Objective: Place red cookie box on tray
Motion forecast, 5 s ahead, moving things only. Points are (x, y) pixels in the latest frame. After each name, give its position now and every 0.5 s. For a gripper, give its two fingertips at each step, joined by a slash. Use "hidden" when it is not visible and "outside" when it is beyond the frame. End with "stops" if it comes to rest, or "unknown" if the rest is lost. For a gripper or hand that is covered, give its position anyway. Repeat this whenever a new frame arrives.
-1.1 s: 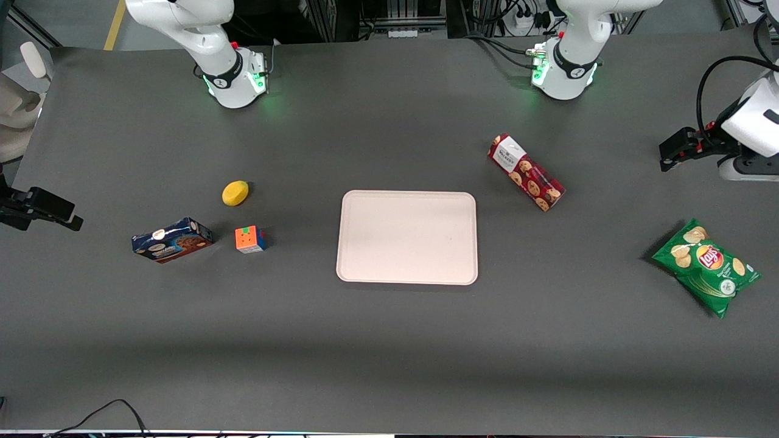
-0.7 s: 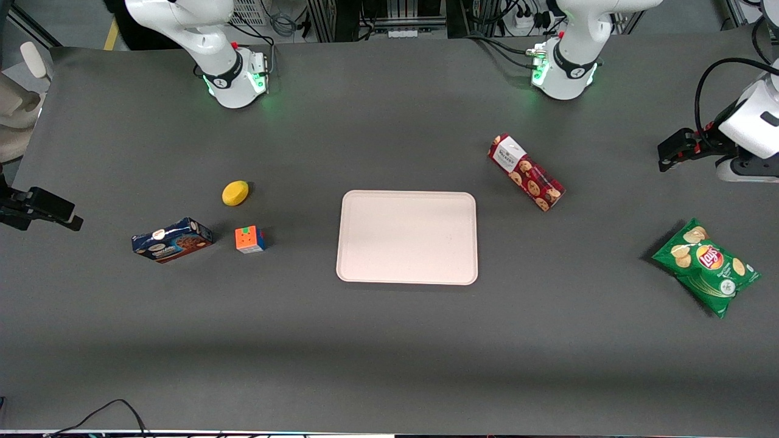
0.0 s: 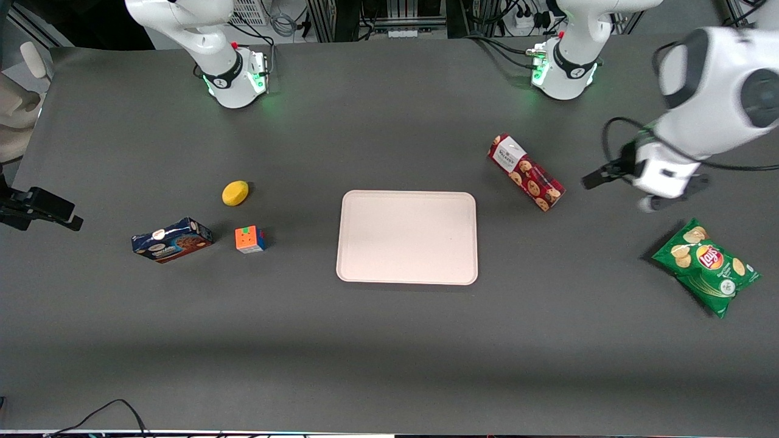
red cookie box: (526, 173) (526, 173) (526, 173) (526, 173) (526, 173) (526, 173) (524, 178) (500, 198) (470, 216) (468, 222) (466, 228)
right gripper: (584, 179)/(589, 187) (515, 170)/(539, 183) (511, 168)/(536, 172) (519, 173)/(544, 175) (521, 174)/(546, 175) (521, 176)/(542, 174) (518, 182)/(534, 177) (492, 199)/(509, 198) (462, 220)/(481, 221) (459, 230)/(479, 231) (457, 240)/(476, 241)

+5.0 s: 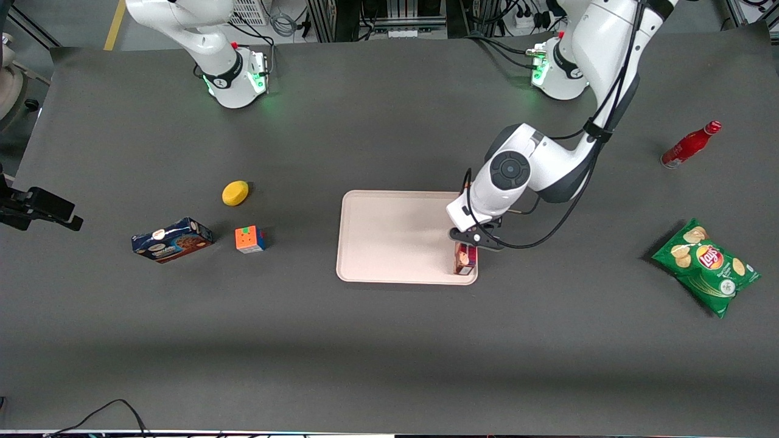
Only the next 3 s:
right gripper: (456, 241)/(476, 242) (455, 242)/(475, 243) (453, 242)/(474, 244) (450, 243)/(476, 246) (474, 247)/(505, 255) (571, 216)/(579, 230) (614, 163)/(619, 184)

